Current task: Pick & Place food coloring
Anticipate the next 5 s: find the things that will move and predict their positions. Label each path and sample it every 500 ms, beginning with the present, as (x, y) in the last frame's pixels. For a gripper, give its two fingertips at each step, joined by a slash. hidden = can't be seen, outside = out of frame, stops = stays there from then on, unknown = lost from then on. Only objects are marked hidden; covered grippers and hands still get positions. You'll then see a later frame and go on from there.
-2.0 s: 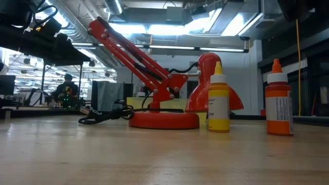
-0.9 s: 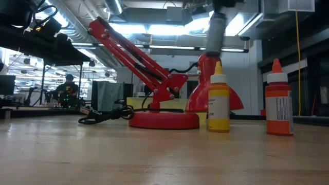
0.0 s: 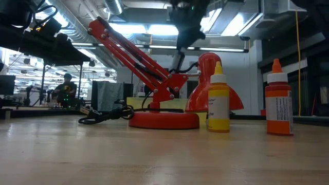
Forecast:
black food coloring bottle: (177, 63) (182, 91) hidden hidden hidden hidden hidden hidden hidden hidden hidden
orange food coloring bottle: (279, 101) (279, 101) (279, 101) (279, 101) (279, 101) (279, 101) (279, 101) (279, 101) (279, 101) (278, 99) (275, 85)
robot's right gripper: (180, 49)/(183, 51) (184, 81)/(187, 82) (188, 97)/(192, 98) (190, 100)/(195, 100) (185, 92)/(192, 92) (182, 64)/(189, 61) (210, 29)/(225, 33) (238, 26)/(257, 37) (256, 53)/(274, 66) (259, 81)/(275, 91) (266, 86)/(280, 94)

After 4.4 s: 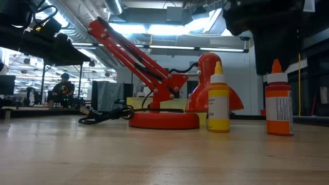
orange food coloring bottle: (279, 101) (275, 88) (272, 75) (268, 54) (232, 23) (188, 39) (178, 72) (179, 97) (180, 103) stops
robot's right gripper: (255, 73)/(271, 84) (266, 86)/(280, 94) (269, 88)/(278, 92) (265, 43)/(267, 48) (235, 9)/(238, 14) (192, 28)/(195, 31) (179, 65)/(183, 65) (180, 88)/(183, 88) (179, 100)/(182, 100) (177, 100)/(186, 99) (177, 77)/(185, 77)

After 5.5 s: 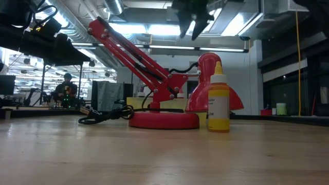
yellow food coloring bottle: (218, 101) (218, 101) (218, 101) (218, 101) (218, 101) (217, 101) (215, 100) (211, 97) (207, 73) (189, 27) (177, 34)
robot's right gripper: (183, 42)/(195, 43) (190, 3)/(210, 14) outside/(242, 6) (203, 25)/(240, 34) (189, 61)/(228, 65) (183, 84)/(221, 85) (184, 85)/(216, 86) (192, 85)/(211, 86) (197, 60)/(211, 62) (178, 9)/(187, 16) (178, 20)/(184, 24)

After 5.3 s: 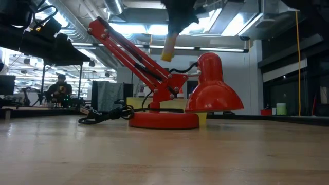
robot's right gripper: (171, 35)/(175, 37) (172, 69)/(175, 70) (166, 87)/(169, 87) (166, 99)/(169, 99) (165, 97)/(171, 97) (161, 70)/(170, 70) (161, 17)/(174, 18) (179, 1)/(193, 2) (203, 21)/(214, 29) (219, 55)/(228, 62) (236, 69)/(246, 77)

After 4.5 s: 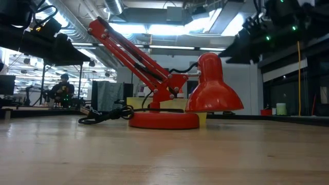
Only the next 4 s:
robot's right gripper: (219, 55)/(228, 62) (236, 69)/(246, 77) (242, 80)/(253, 86) (250, 99)/(261, 103) (249, 96)/(260, 100) stops

